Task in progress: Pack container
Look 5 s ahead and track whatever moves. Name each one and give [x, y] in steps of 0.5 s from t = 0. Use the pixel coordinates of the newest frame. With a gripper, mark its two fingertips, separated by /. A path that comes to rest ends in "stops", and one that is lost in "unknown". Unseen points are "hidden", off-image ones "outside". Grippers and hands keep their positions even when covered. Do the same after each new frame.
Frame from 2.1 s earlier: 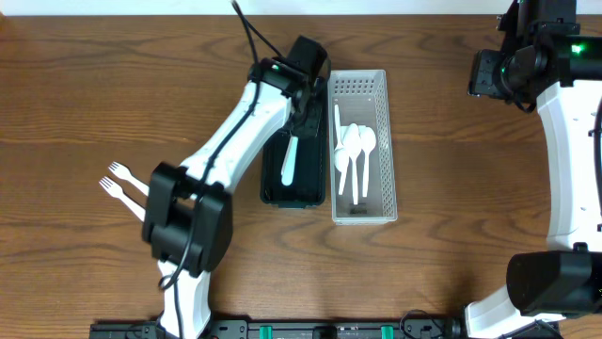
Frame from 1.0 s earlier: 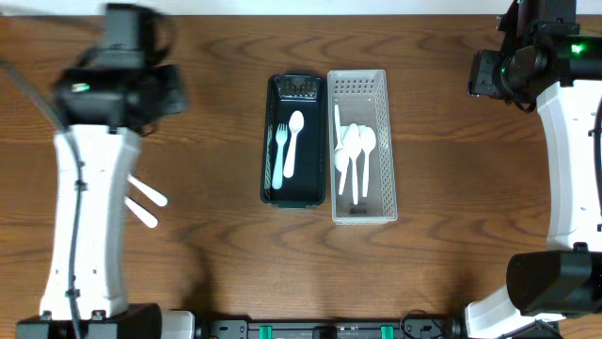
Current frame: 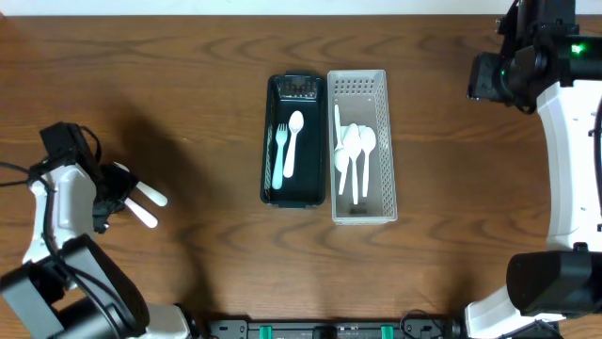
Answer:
white plastic fork: [128, 202] [128, 202] [128, 202] [163, 162] [198, 122] [229, 126] [259, 141] [283, 153] stops
robot's left gripper: [104, 219]/[126, 189] [115, 221]/[137, 193] [118, 208]/[130, 192] [128, 203]/[129, 201] [161, 109]/[163, 107] [281, 118]/[283, 118] [277, 140]/[294, 140] [253, 88]/[276, 91] [95, 117]/[124, 94] [103, 161]/[128, 133] [116, 180]/[140, 154]

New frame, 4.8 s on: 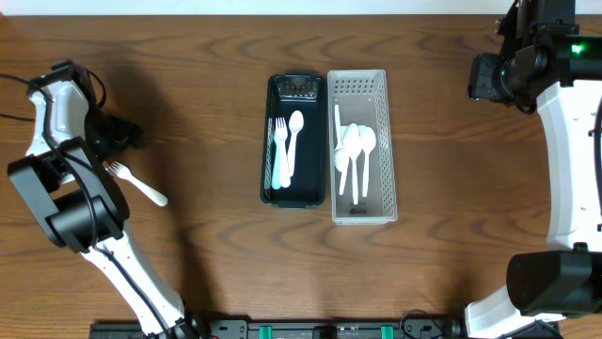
white plastic fork: [283, 153] [283, 153] [283, 153] [283, 153] [283, 153] [283, 153] [283, 153] [280, 159] [277, 165] stops
white plastic fork: [138, 184] [138, 184] [140, 182] [150, 172] [160, 163] [222, 157] [284, 152] stops
robot's left gripper: [111, 174]/[135, 147] [114, 180]/[136, 155] [118, 174]/[130, 160] [121, 172]/[128, 164] [138, 149]/[146, 143] [228, 82]/[239, 79] [277, 119]/[287, 118] [268, 120]/[294, 123] [189, 65]/[234, 68] [134, 65]/[183, 60] [128, 39]/[185, 32]
robot's right gripper: [471, 84]/[503, 89] [471, 85]/[503, 90] [471, 86]/[503, 91] [471, 86]/[503, 91] [471, 86]/[503, 91] [472, 83]/[503, 88] [471, 83]/[503, 88] [472, 78]/[504, 83] [460, 40]/[491, 43] [441, 11]/[476, 10] outside

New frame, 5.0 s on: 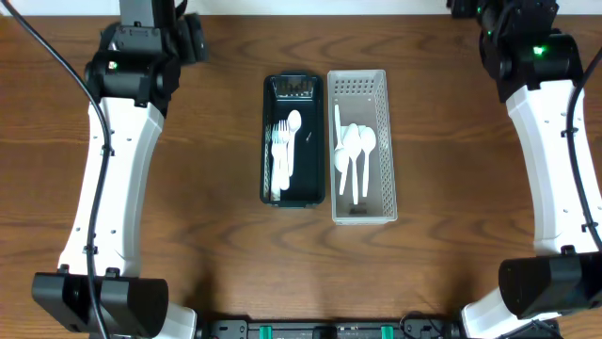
robot's left gripper: [128, 39]/[185, 32] [120, 0]/outside [126, 5]/outside [107, 38]/[170, 23] [92, 90]/[160, 78] [98, 135]/[166, 127] [91, 159]/[163, 152] [109, 181]/[175, 177] [126, 227]/[185, 229] [127, 235]/[185, 239] [127, 235]/[185, 239]
robot's right gripper: outside outside outside [515, 2]/[585, 13] [571, 55]/outside [564, 93]/outside [565, 122]/outside [508, 153]/[569, 166] [469, 229]/[521, 242] [468, 232]/[522, 243] [471, 240]/[528, 247]

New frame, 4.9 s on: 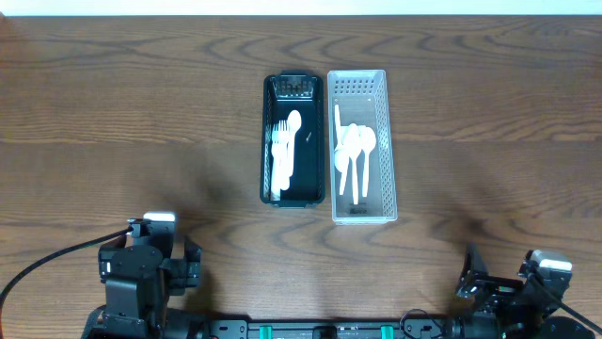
robot's left gripper: [127, 235]/[185, 239] [127, 235]/[185, 239] [127, 235]/[185, 239] [127, 235]/[185, 239] [127, 235]/[185, 239] [127, 235]/[185, 239] [115, 237]/[175, 234] [100, 222]/[164, 210] [134, 195]/[188, 187] [152, 195]/[203, 192] [153, 193]/[203, 189]
robot's right gripper: [471, 244]/[528, 252] [464, 202]/[528, 194] [442, 195]/[497, 186] [442, 190]/[495, 186] [451, 187]/[503, 189] stops

